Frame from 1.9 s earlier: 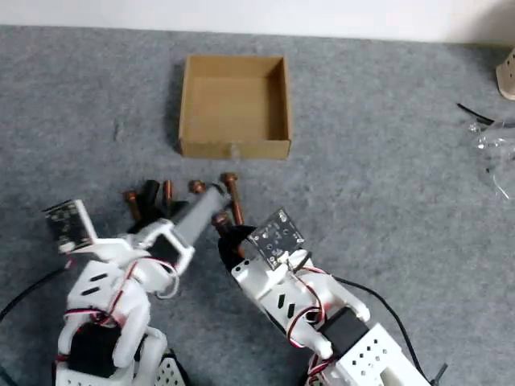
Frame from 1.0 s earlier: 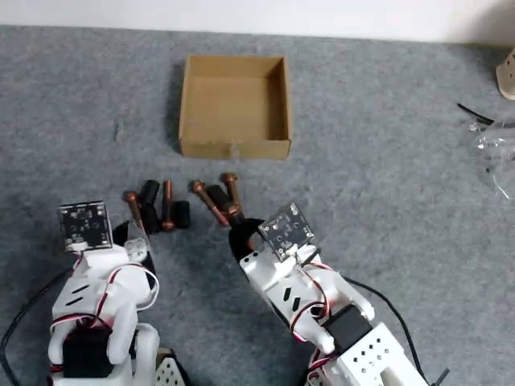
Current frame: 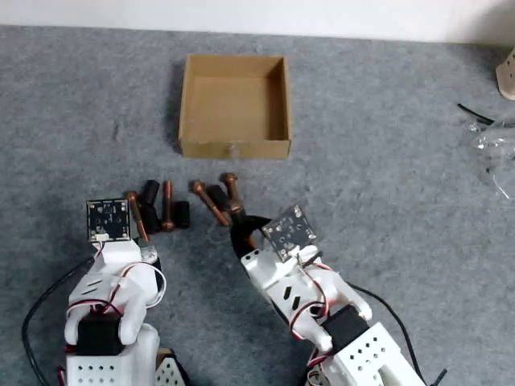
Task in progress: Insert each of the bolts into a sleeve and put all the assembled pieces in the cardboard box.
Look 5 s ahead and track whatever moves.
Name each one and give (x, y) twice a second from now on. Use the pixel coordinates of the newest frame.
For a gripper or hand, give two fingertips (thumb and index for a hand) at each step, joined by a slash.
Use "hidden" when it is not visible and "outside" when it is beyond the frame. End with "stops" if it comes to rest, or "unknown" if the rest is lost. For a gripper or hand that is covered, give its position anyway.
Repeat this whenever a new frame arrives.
cardboard box: (235, 107) (235, 107) (235, 107) (235, 107) (237, 108) (242, 110) (247, 112) stops
copper bolt: (244, 225) (257, 186) (265, 128) (269, 104) (266, 111) hidden hidden hidden hidden hidden (287, 123)
black sleeve: (241, 220) (255, 182) (263, 125) (270, 95) hidden hidden hidden hidden hidden hidden (288, 125)
right gripper: (233, 228)/(248, 217) (247, 189)/(263, 180) (256, 130)/(271, 124) (262, 104)/(276, 99) (259, 110)/(275, 105) (258, 107)/(278, 100) (258, 104)/(281, 96) (248, 110)/(276, 100) (232, 136)/(260, 124) (210, 182)/(232, 168) (198, 207)/(217, 193)
human hand: outside outside outside (350, 383)/(370, 369) (326, 381)/(354, 357) outside outside outside outside outside outside

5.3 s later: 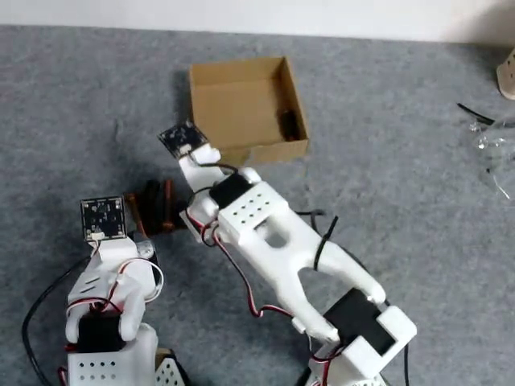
copper bolt: hidden hidden hidden (210, 203) (210, 203) (212, 201) (213, 200) (214, 199) (220, 196) stops
copper bolt: hidden (234, 198) hidden hidden hidden hidden hidden (237, 197) hidden hidden (245, 195)
right gripper: (198, 211)/(216, 198) (201, 216)/(219, 202) (199, 209)/(216, 195) (205, 202)/(223, 189) (206, 200)/(224, 188) (209, 198)/(227, 187) (212, 197)/(230, 186) (213, 196)/(231, 186) (216, 194)/(233, 183) (217, 193)/(235, 182) (220, 195)/(239, 183)

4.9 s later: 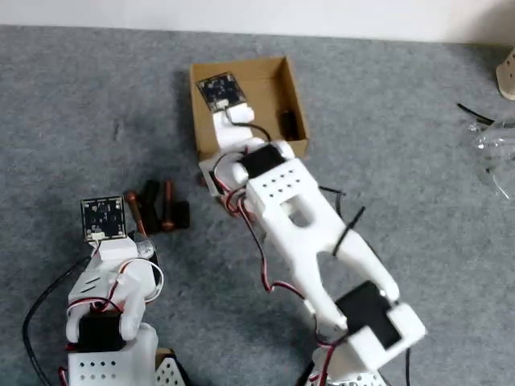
copper bolt: (220, 196) hidden hidden hidden hidden hidden hidden hidden (244, 240) hidden (262, 269)
right gripper: (219, 192)/(237, 180) (217, 197)/(238, 184) (209, 197)/(235, 182) (210, 200)/(234, 186) (212, 199)/(235, 185) (214, 197)/(235, 184) (217, 196)/(237, 183) (223, 205)/(242, 192) (236, 234)/(254, 221) (243, 248)/(261, 234) (246, 250)/(265, 237)

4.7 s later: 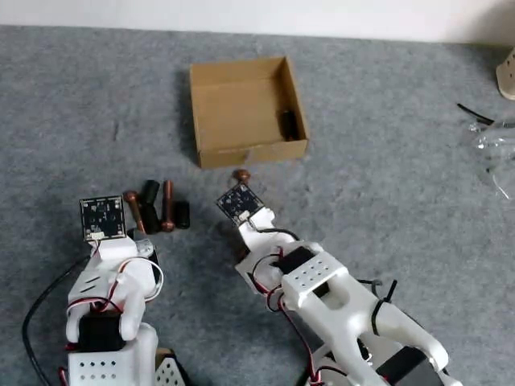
black sleeve: hidden hidden (250, 238) (251, 237) (251, 237) (250, 237) hidden hidden (257, 230) (266, 222) (270, 222)
left gripper: (130, 231)/(138, 232) (130, 231)/(138, 232) (130, 231)/(138, 232) (130, 231)/(138, 232) (131, 230)/(138, 231) (131, 230)/(138, 230) (131, 229)/(138, 230) (131, 229)/(138, 230) (131, 229)/(138, 230) (134, 232)/(141, 233) (134, 216)/(142, 217)
right gripper: (245, 253)/(264, 240) (246, 249)/(266, 235) (245, 243)/(265, 229) (246, 243)/(266, 229) (247, 243)/(266, 230) (246, 244)/(264, 232) (246, 243)/(261, 233) (246, 241)/(261, 232) (251, 239)/(266, 230) (259, 232)/(276, 224) (262, 231)/(279, 224)

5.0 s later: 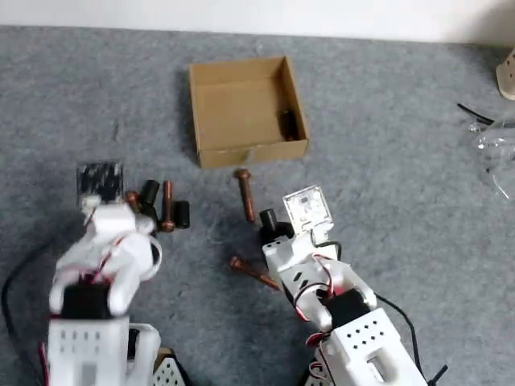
copper bolt: (245, 195) (245, 195) (245, 195) (245, 195) (245, 195) (245, 195) (245, 195) (245, 195) (239, 200) (232, 204) (224, 208)
black sleeve: (270, 222) (279, 218) (295, 213) (298, 212) stops
left gripper: (134, 216)/(142, 217) (180, 194)/(192, 195) (222, 183)/(244, 185) (236, 183)/(259, 185) (239, 183)/(260, 185) (240, 184)/(258, 185) (240, 185)/(255, 186) (240, 187)/(251, 187) (233, 191)/(245, 191) (227, 195)/(238, 195) (218, 200)/(230, 200)
right gripper: (262, 231)/(279, 224) (271, 226)/(288, 220) (285, 220)/(303, 217) (288, 219)/(307, 216) stops

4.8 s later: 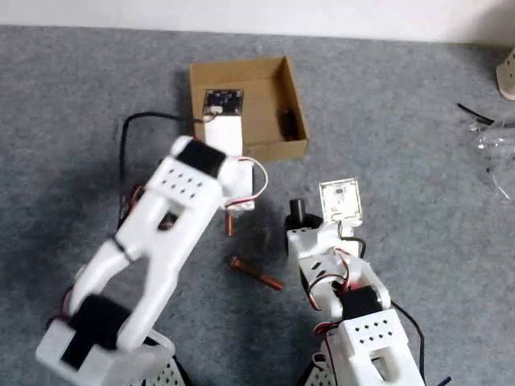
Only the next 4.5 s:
copper bolt: (229, 207) (216, 211) (204, 215) (195, 203) (185, 192) (171, 180) (173, 179) (195, 181) (200, 184) (202, 193)
black sleeve: (298, 212) (299, 208) (301, 204) (270, 213) (240, 221) (230, 211) (228, 213) (225, 216) (222, 221) (221, 224)
left gripper: (223, 198)/(234, 198) (210, 203)/(223, 204) (197, 208)/(212, 210) (186, 197)/(201, 196) (175, 186)/(191, 183) (160, 173)/(174, 167) (163, 172)/(177, 166) (185, 173)/(200, 168) (190, 177)/(203, 172) (192, 186)/(206, 180)
right gripper: (288, 219)/(307, 216) (290, 215)/(308, 212) (291, 211)/(310, 207) (262, 220)/(280, 214) (232, 230)/(249, 220) (222, 219)/(239, 208) (220, 221)/(237, 210) (217, 224)/(234, 213) (214, 228)/(231, 216) (213, 232)/(229, 217)

